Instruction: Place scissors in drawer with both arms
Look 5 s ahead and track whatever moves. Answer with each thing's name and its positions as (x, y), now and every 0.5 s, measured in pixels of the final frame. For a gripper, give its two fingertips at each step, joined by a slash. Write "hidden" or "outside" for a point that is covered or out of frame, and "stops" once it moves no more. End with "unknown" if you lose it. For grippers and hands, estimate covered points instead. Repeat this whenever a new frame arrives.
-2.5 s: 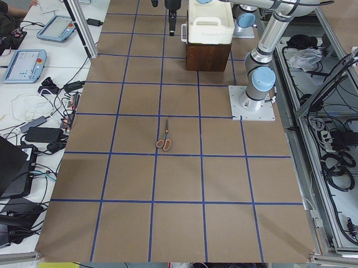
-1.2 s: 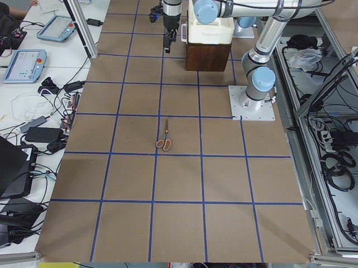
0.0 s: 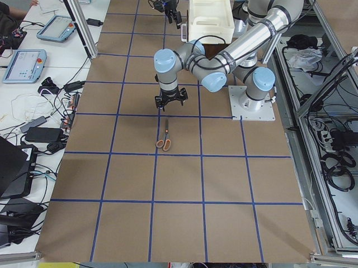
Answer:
orange-handled scissors: (164, 138) (164, 138) (164, 138) (164, 138) (164, 138) (164, 138) (164, 139) (164, 140) (164, 140) (162, 136) (156, 127)
wooden drawer with white handle: (200, 35) (200, 35) (200, 35) (200, 35) (200, 35) (199, 35) (198, 36) (194, 36) (188, 36) (183, 36) (180, 36)
robot's left gripper: (165, 110)/(181, 105) (159, 126)/(175, 125) (156, 132)/(172, 133) (156, 135)/(171, 137) (159, 137)/(174, 137) (160, 136)/(175, 137) (162, 137)/(172, 138) (163, 137)/(170, 138) (163, 137)/(169, 138) (162, 137)/(168, 138) (158, 134)/(164, 135)
robot's right gripper: (179, 30)/(172, 24) (180, 32)/(169, 30) (181, 31)/(168, 32) (184, 32)/(171, 35) (184, 33)/(172, 37) (184, 34)/(173, 37) (181, 36)/(176, 37) (180, 36)/(174, 38) (173, 37)/(167, 38) (167, 36)/(161, 38) (164, 36)/(158, 37)

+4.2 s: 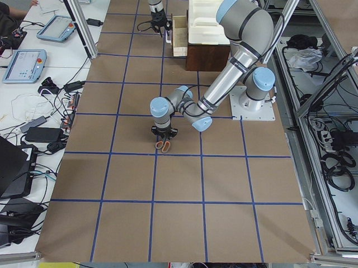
orange-handled scissors: (164, 140) (159, 131) (153, 123) (148, 113) (147, 98) (146, 88) (146, 82) (147, 75) (152, 62) (157, 48) (162, 36)
wooden drawer with white handle: (185, 36) (182, 36) (178, 36) (175, 36) (173, 37) stops
robot's left gripper: (163, 137)/(169, 138) (160, 137)/(166, 137) (155, 128)/(161, 129) (147, 111)/(153, 113) (145, 94)/(151, 95) (146, 88)/(152, 90) (145, 86)/(151, 88) (145, 72)/(151, 73) (149, 52)/(155, 53) (157, 40)/(162, 41) (162, 37)/(167, 37)
robot's right gripper: (169, 36)/(163, 38) (165, 36)/(159, 37) (162, 36)/(156, 37) (159, 38)/(153, 39) (156, 38)/(150, 39) (155, 38)/(149, 39) (154, 33)/(146, 33) (159, 3)/(146, 1) outside outside outside

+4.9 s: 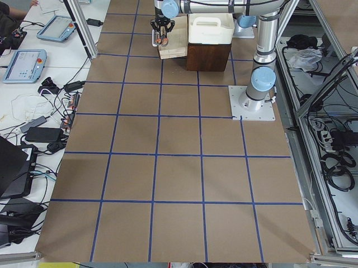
orange-handled scissors: (162, 36) (166, 36) (170, 35) (174, 35) (174, 37) (174, 38) (175, 40) stops
robot's left gripper: (161, 38)/(166, 38) (168, 32)/(173, 32) (172, 36)/(177, 35) (172, 36)/(176, 36) (172, 38)/(177, 37) (172, 39)/(177, 38) (173, 40)/(178, 39) (168, 35)/(177, 34) (157, 25)/(171, 25) (150, 26)/(163, 23) (161, 29)/(166, 20)

